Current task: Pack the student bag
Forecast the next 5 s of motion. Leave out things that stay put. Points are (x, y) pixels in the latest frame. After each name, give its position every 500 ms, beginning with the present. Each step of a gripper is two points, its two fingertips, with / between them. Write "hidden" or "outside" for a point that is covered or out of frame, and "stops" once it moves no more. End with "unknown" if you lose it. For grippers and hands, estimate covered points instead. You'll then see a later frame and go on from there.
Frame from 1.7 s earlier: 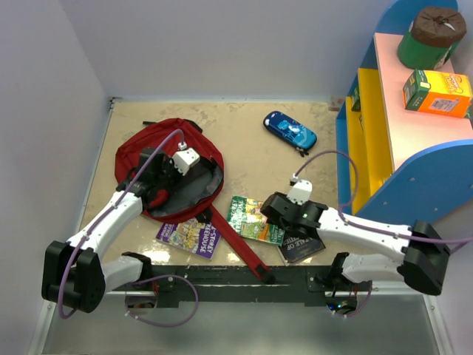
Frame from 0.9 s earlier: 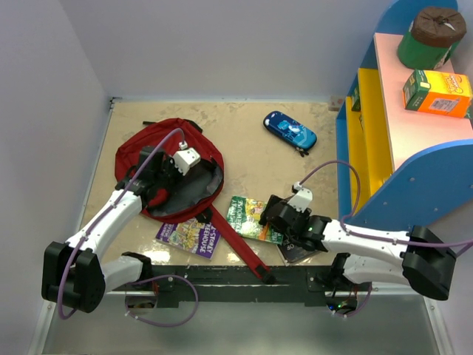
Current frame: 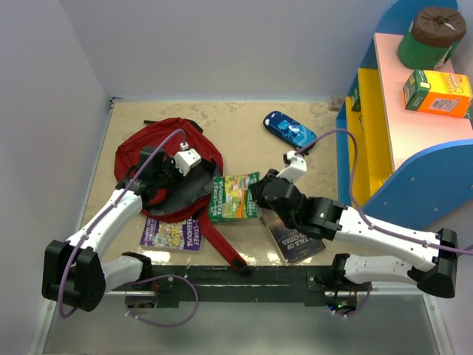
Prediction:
red backpack: (169, 170) (169, 170) (177, 170) (181, 172) (174, 170) (168, 167) (167, 167) (166, 167) (159, 163) stops
green book: (235, 197) (222, 182) (220, 189) (215, 173) (200, 174) (192, 181) (192, 181) (190, 181) (171, 179) (178, 178) (178, 178)
robot's left gripper: (183, 179)/(183, 179) (183, 175)/(183, 175) (187, 162)/(187, 163) (189, 166)/(189, 167) (188, 165)/(188, 165) (179, 158)/(180, 159) stops
robot's right gripper: (252, 187)/(256, 188) (240, 170)/(245, 170) (237, 176)/(241, 177) (231, 164)/(234, 166) (202, 161)/(207, 163) (200, 184)/(223, 181) (213, 184)/(213, 184) (212, 187)/(212, 187) (184, 182)/(193, 180) (209, 194)/(225, 188) (187, 242)/(197, 221)

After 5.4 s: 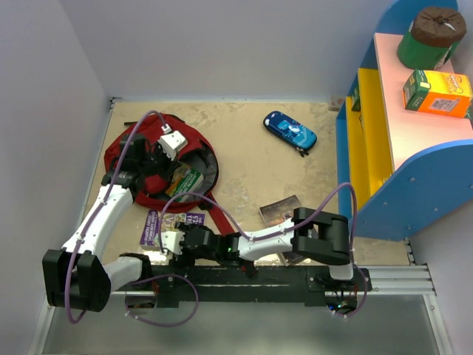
purple book: (172, 232) (171, 229) (177, 229) (189, 230) (197, 197) (205, 187) (199, 188) (195, 189) (192, 188) (190, 187) (185, 186)
robot's right gripper: (176, 254)/(179, 231) (169, 250)/(172, 229) (163, 241)/(164, 240) (180, 245)/(180, 245) (189, 207)/(190, 206) (195, 188)/(195, 187) (188, 200)/(188, 199) (184, 188)/(185, 186) (217, 178)/(217, 178) (213, 181)/(213, 181) (224, 186)/(224, 186)

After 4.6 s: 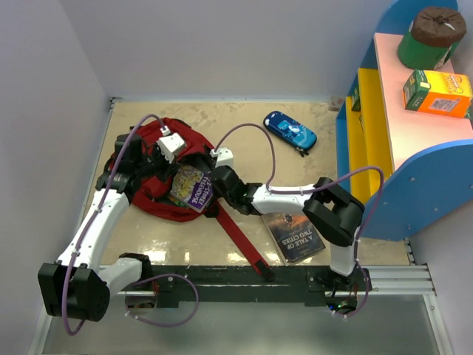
purple book: (189, 187) (184, 186) (180, 186) stops
dark book, A Tale of Two Cities: (292, 230) (292, 230) (292, 230) (292, 230) (292, 230) (294, 229) (279, 222) (243, 206) (218, 194) (235, 220) (240, 227)
robot's right gripper: (214, 182)/(214, 182) (224, 188)/(224, 188) (199, 188)/(199, 188) (217, 187)/(234, 185) (254, 220)/(276, 217) (269, 225)/(282, 223) (272, 219)/(272, 219) (235, 190)/(236, 190) (215, 171)/(216, 170) (211, 175)/(211, 175) (231, 196)/(253, 186)

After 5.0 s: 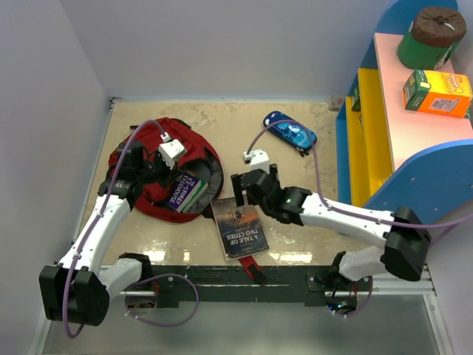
dark book, A Tale of Two Cities: (240, 227) (240, 227) (231, 226) (222, 229) (221, 229) (221, 229) (219, 227) (219, 222) (222, 217) (224, 203) (220, 199)
robot's right gripper: (237, 192)/(261, 185) (248, 226)/(272, 225) (230, 225)/(251, 225) (222, 218)/(237, 217) (206, 242)/(224, 222) (220, 261)/(224, 233) (222, 261)/(222, 234) (205, 253)/(206, 229) (210, 243)/(210, 242) (215, 224)/(216, 221) (210, 222)/(211, 220)

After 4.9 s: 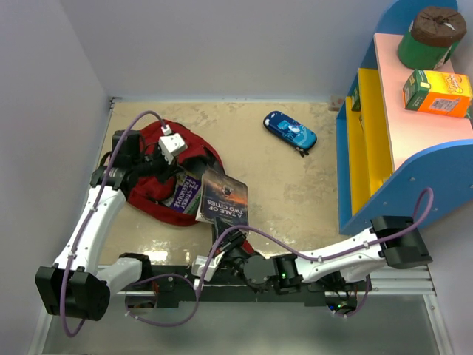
red backpack: (170, 172) (175, 176) stops
green book: (182, 192) hidden hidden hidden hidden hidden hidden (192, 199) (192, 199) hidden hidden
purple book: (180, 190) hidden hidden hidden hidden hidden hidden (189, 197) stops
dark book, A Tale of Two Cities: (223, 199) (204, 198) (194, 197) (194, 197) (194, 197) (194, 197) (193, 197) (188, 204) (188, 204) (185, 201) (183, 198)
robot's left gripper: (183, 167)/(184, 167) (187, 175)/(187, 175) (187, 179)/(187, 179) stops
robot's right gripper: (212, 222)/(213, 219) (196, 227)/(196, 225) (177, 215)/(177, 210) (196, 227)/(200, 217) (210, 180)/(210, 180) (221, 168)/(221, 168) (214, 178)/(214, 178) (195, 167)/(195, 167) (224, 179)/(224, 179) (211, 221)/(211, 221) (198, 207)/(198, 207)

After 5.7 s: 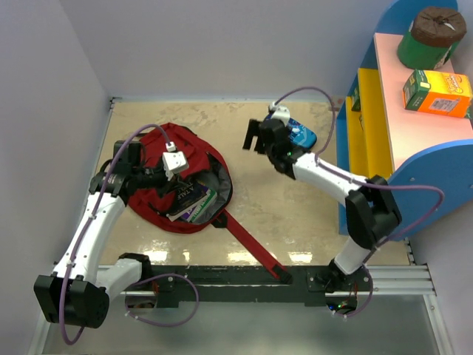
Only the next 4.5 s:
green book: (191, 199) (191, 199) (191, 199) (191, 199) (191, 199) (191, 199) (188, 201) (183, 204) stops
purple book: (187, 197) (187, 197) (187, 197) (187, 197) (187, 197) (187, 197) (184, 199) (178, 202) stops
dark book, A Tale of Two Cities: (180, 192) (180, 192) (180, 192) (180, 192) (180, 192) (180, 192) (177, 193) (172, 195) stops
blue pencil case: (290, 131) (290, 131) (290, 131) (283, 138) (250, 171) (249, 181) (243, 188) (234, 197) (237, 197) (240, 197)
robot's right gripper: (246, 141)/(269, 144) (271, 117)/(292, 124) (276, 110)/(295, 119) (270, 110)/(289, 119) (226, 154)/(248, 159) (252, 164)/(275, 168) (238, 180)/(259, 185) (224, 200)/(244, 204) (215, 197)/(238, 197) (234, 210)/(258, 211)

